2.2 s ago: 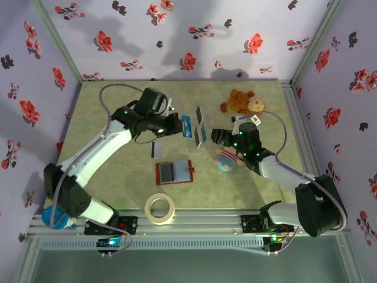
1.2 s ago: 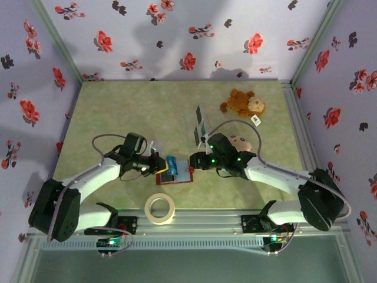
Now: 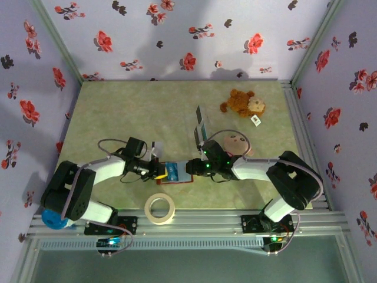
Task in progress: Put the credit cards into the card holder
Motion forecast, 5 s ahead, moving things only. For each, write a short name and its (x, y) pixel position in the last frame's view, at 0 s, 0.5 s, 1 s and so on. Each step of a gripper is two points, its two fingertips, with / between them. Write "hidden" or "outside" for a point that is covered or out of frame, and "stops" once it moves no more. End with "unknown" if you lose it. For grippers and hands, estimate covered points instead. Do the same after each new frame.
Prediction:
robot's left gripper: (167, 174)/(167, 174) (167, 175)/(168, 175) (167, 172)/(167, 172) (168, 171)/(168, 171) (167, 173)/(168, 172) (170, 173)/(171, 173) (171, 174)/(171, 174) (171, 173)/(176, 171) (170, 174)/(173, 173) (174, 170)/(175, 170) (163, 167)/(163, 167)
robot's right gripper: (187, 169)/(193, 170) (186, 169)/(193, 170) (186, 168)/(192, 170) (186, 168)/(192, 170) (187, 169)/(192, 170) (187, 171)/(192, 172) (187, 171)/(191, 172) (187, 171)/(192, 172) (190, 173)/(195, 174) (188, 173)/(193, 173) (175, 170)/(192, 167)

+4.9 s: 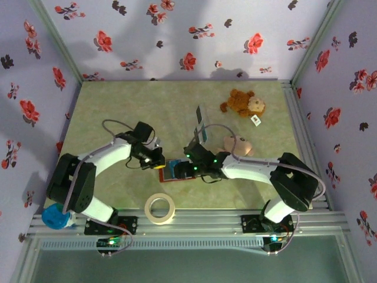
robot's left gripper: (164, 166)/(165, 166) (166, 167)/(166, 167) (166, 168)/(166, 167) (165, 169)/(165, 169) (164, 170)/(164, 170) (164, 171)/(164, 171) (163, 173)/(163, 173) (162, 173)/(162, 173) (162, 169)/(163, 169) (158, 171)/(160, 170) (156, 171)/(159, 170)
robot's right gripper: (178, 172)/(192, 170) (174, 172)/(194, 165) (173, 166)/(192, 160) (179, 167)/(198, 161) (184, 167)/(204, 161) (185, 164)/(205, 160) (189, 169)/(199, 170) (184, 171)/(193, 171) (183, 171)/(191, 171) (183, 171)/(189, 170) (180, 173)/(187, 171)

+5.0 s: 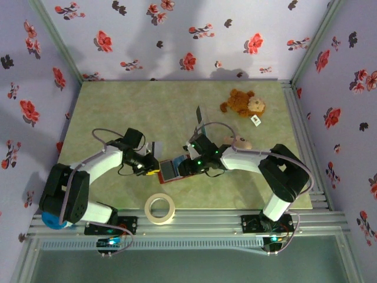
blue credit card: (181, 165) (179, 164) (169, 169) stops
teal credit card: (204, 133) (204, 133) (204, 133) (204, 133) hidden (204, 133) (206, 134) hidden hidden hidden (178, 165)
clear stand with cards: (198, 127) (198, 127) (198, 127) (198, 127) (198, 127) (198, 127) (200, 128) (203, 127) (207, 127) stops
robot's left gripper: (156, 171)/(159, 170) (155, 167)/(160, 164) (157, 162)/(163, 158) (161, 162)/(165, 159) (182, 159)/(187, 156) (168, 154)/(174, 151) (161, 161)/(168, 157) (160, 164)/(167, 160) (160, 165)/(167, 161) (160, 166)/(166, 163) (161, 169)/(165, 167)
robot's right gripper: (180, 173)/(187, 171) (174, 172)/(182, 169) (167, 172)/(174, 169) (174, 171)/(185, 165) (201, 140)/(216, 137) (202, 128)/(218, 123) (208, 131)/(219, 126) (212, 128)/(216, 126) (213, 128)/(213, 128) (210, 123)/(210, 123) (186, 158)/(186, 158)

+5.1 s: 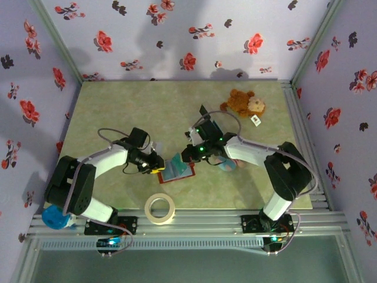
teal credit card: (178, 165) (179, 166) (179, 167) (177, 168) (173, 167) (170, 167) (169, 168) (167, 170) stops
robot's left gripper: (161, 170)/(164, 168) (159, 171)/(161, 170) (159, 171)/(161, 171) (159, 172)/(160, 171) (159, 172)/(160, 172) (159, 172)/(160, 172) (159, 172)/(160, 172) (159, 172)/(160, 171) (152, 177)/(154, 176) stops
robot's right gripper: (182, 159)/(182, 159) (182, 162)/(182, 162) (183, 163)/(183, 163) (181, 164)/(181, 164) (177, 164)/(177, 164) (175, 165)/(176, 165) (174, 164)/(175, 164) (169, 167)/(172, 168) (172, 169)/(176, 169) (168, 171)/(169, 171) (166, 172)/(171, 172)

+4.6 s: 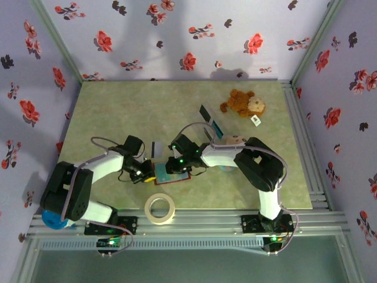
red card holder: (171, 172) (174, 173) (174, 173) (174, 173) (168, 175) (163, 176) (162, 177) (164, 176) (168, 176) (170, 175) (173, 173)
robot's left gripper: (154, 178)/(155, 178) (155, 176)/(156, 176) (155, 173)/(161, 169) (157, 172)/(164, 168) (157, 172)/(163, 168) (161, 167)/(169, 163) (140, 177)/(149, 172) (149, 176)/(157, 172) (166, 175)/(174, 172) (165, 174)/(170, 172) (170, 173)/(170, 173)
robot's right gripper: (167, 172)/(169, 172) (168, 173)/(174, 172) (182, 170)/(193, 167) (188, 173)/(196, 171) (186, 172)/(188, 172) (179, 173)/(182, 172) (178, 172)/(182, 171) (178, 173)/(181, 172) (178, 170)/(185, 169) (186, 170)/(192, 168) (185, 170)/(190, 169)

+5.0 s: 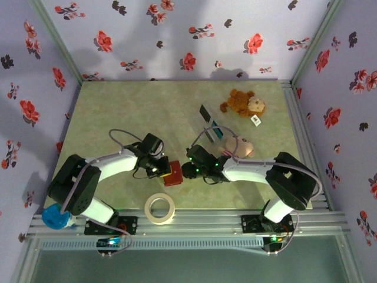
robot's right gripper: (185, 170)/(190, 169) (183, 165)/(189, 164) (177, 166)/(185, 166) (180, 168)/(182, 168) (182, 169)/(189, 167) (185, 168)/(186, 167) (183, 168)/(185, 167) (184, 167)/(184, 167) (179, 171)/(179, 171) stops

